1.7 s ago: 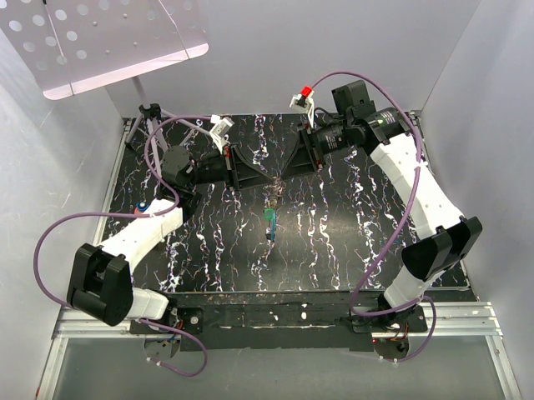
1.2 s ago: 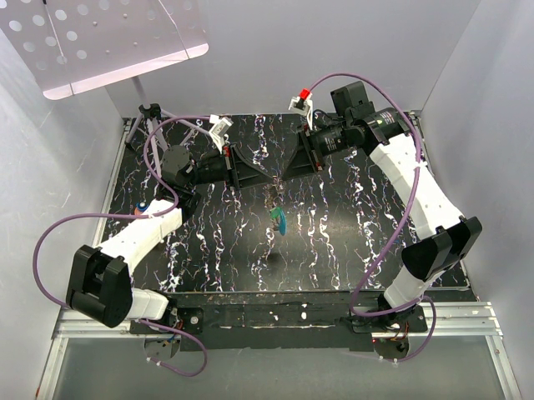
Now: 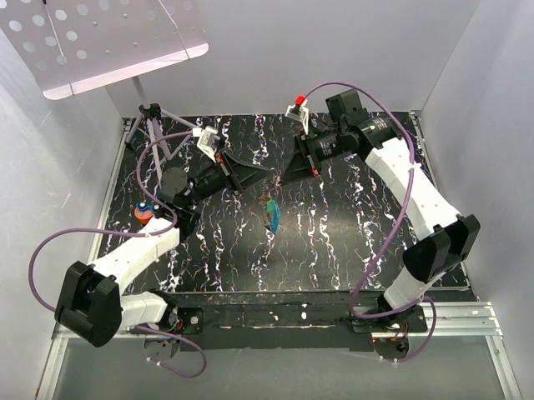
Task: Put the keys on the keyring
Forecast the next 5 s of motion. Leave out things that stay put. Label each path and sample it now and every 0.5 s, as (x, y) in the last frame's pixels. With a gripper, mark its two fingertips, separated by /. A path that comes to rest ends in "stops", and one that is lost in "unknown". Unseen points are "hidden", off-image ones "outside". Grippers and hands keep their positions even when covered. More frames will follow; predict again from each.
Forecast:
keyring with blue grip and tagged keys: (271, 205) (273, 203) (275, 200) (274, 198) (274, 202) (273, 210) (271, 219) (271, 217) (272, 216) (270, 215) (273, 203)
robot's left gripper: (272, 170)/(272, 170) (272, 165)/(272, 165) (274, 167)/(274, 167) (274, 167)/(274, 167) (274, 167)/(274, 167) (261, 161)/(261, 166) (264, 174)/(263, 178) (274, 186)/(273, 188) (274, 187)/(274, 187) (274, 187)/(274, 187) (271, 174)/(271, 174)
robot's right gripper: (279, 182)/(279, 182) (286, 172)/(286, 170) (285, 166)/(286, 162) (280, 166)/(280, 164) (276, 168)/(276, 168) (278, 175)/(278, 175) (275, 187)/(275, 187) (274, 187)/(274, 187) (274, 187)/(274, 187) (274, 187)/(274, 186) (281, 177)/(281, 174)

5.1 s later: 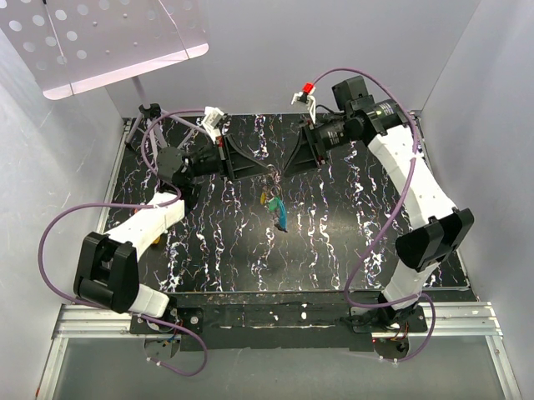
keyring with blue grip and tagged keys: (275, 198) (272, 177) (267, 176) (269, 174) (270, 172) (265, 172) (264, 174) (272, 177) (273, 179) (266, 176) (271, 189)
robot's left gripper: (269, 169)/(269, 169) (264, 147)/(264, 147) (262, 140)/(262, 140) (263, 138)/(263, 138) (265, 139)/(265, 139) (264, 138)/(264, 138) (263, 136)/(263, 136) (268, 145)/(268, 145) (270, 144)/(270, 144) (270, 144)/(270, 144) (254, 143)/(253, 147)
robot's right gripper: (284, 174)/(284, 170) (281, 154)/(281, 147) (281, 140)/(281, 134) (277, 138)/(277, 134) (273, 140)/(273, 139) (271, 143)/(271, 143) (265, 144)/(265, 143) (280, 138)/(280, 135) (275, 144)/(275, 142) (273, 145)/(273, 145) (276, 157)/(276, 157)

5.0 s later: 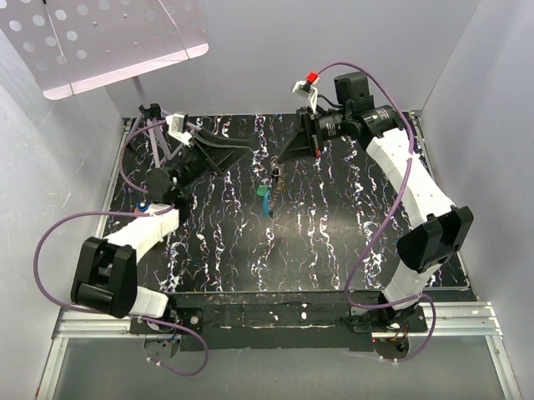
keyring with blue grip and tagged keys: (271, 190) (277, 215) (270, 220) (270, 219) (274, 218) (269, 206) (266, 188) (268, 181) stops
robot's left gripper: (252, 143)/(250, 148) (261, 169)/(259, 171) (272, 179)/(271, 180) (274, 186)/(274, 186) (274, 188)/(274, 188) (266, 180)/(266, 180) (258, 151)/(258, 151) (260, 146)/(260, 146) stops
robot's right gripper: (277, 160)/(277, 160) (278, 185)/(278, 185) (274, 188)/(274, 188) (274, 188)/(274, 188) (275, 189)/(275, 189) (279, 179)/(278, 175) (283, 166)/(283, 160) (278, 142)/(279, 137) (277, 144)/(276, 138) (275, 147)/(275, 143) (273, 149)/(273, 146)

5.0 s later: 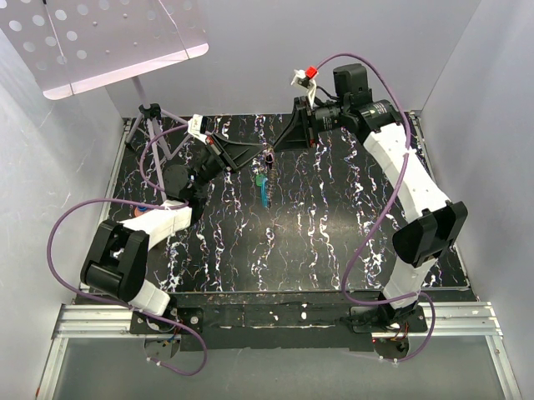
keyring with blue grip and tagged keys: (269, 178) (266, 179) (265, 178) (262, 178) (263, 179) (265, 180) (268, 182) (264, 185) (271, 200) (274, 204) (275, 205)
robot's left gripper: (264, 146)/(264, 146) (264, 146)/(264, 146) (264, 145)/(264, 145) (264, 144)/(264, 144) (262, 145)/(262, 145) (265, 151)/(265, 151) (266, 150)/(266, 150) (267, 155)/(266, 155) (270, 168)/(270, 169) (271, 174)/(271, 174) (275, 176)/(275, 176)
robot's right gripper: (273, 149)/(273, 146) (272, 151)/(272, 146) (272, 151)/(272, 146) (269, 152)/(269, 152) (266, 157)/(266, 155) (274, 145)/(274, 143) (269, 150)/(269, 148) (270, 152)/(270, 152) (278, 171)/(278, 171) (277, 174)/(277, 174) (276, 175)/(276, 175)

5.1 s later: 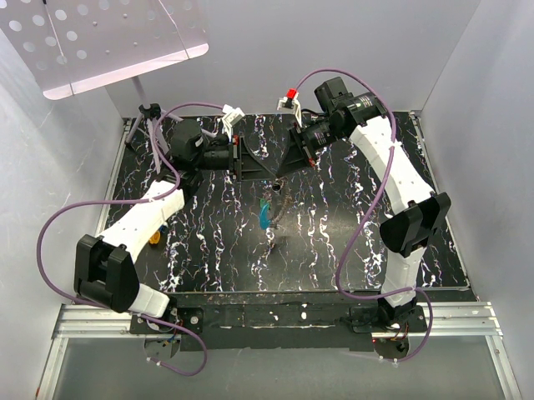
keyring with blue grip and tagged keys: (275, 205) (272, 206) (273, 205) (271, 207) (271, 208) (267, 195) (265, 191) stops
robot's left gripper: (274, 175)/(274, 175) (269, 171)/(269, 172) (272, 174)/(273, 175) (275, 178)/(275, 178) (273, 177)/(273, 177) (266, 163)/(266, 163) (266, 163)/(266, 163) (267, 163)/(267, 163) (267, 162)/(267, 162) stops
robot's right gripper: (276, 175)/(276, 175) (275, 176)/(275, 176) (275, 176)/(275, 176) (275, 176)/(275, 176) (276, 175)/(276, 171) (285, 168)/(284, 162) (278, 160)/(277, 153) (279, 167)/(276, 159) (277, 167)/(275, 161) (275, 167)/(274, 161) (274, 165)/(274, 165)

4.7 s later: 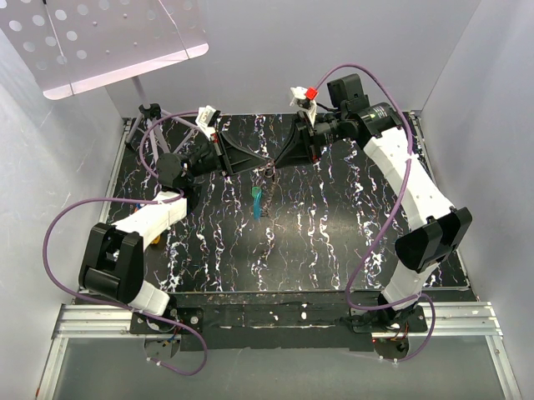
keyring with blue grip and tagged keys: (264, 192) (262, 190) (263, 191) (267, 194) (260, 191) (267, 203) (267, 205) (265, 203) (263, 201) (262, 199) (262, 196)
robot's right gripper: (274, 166)/(273, 164) (273, 166)/(273, 166) (268, 164)/(268, 164) (266, 165)/(266, 161) (281, 162)/(280, 156) (277, 176)/(275, 167) (274, 187)/(270, 176) (270, 194)/(266, 184) (271, 196)/(267, 185) (268, 189)/(267, 183) (271, 183)/(269, 175)

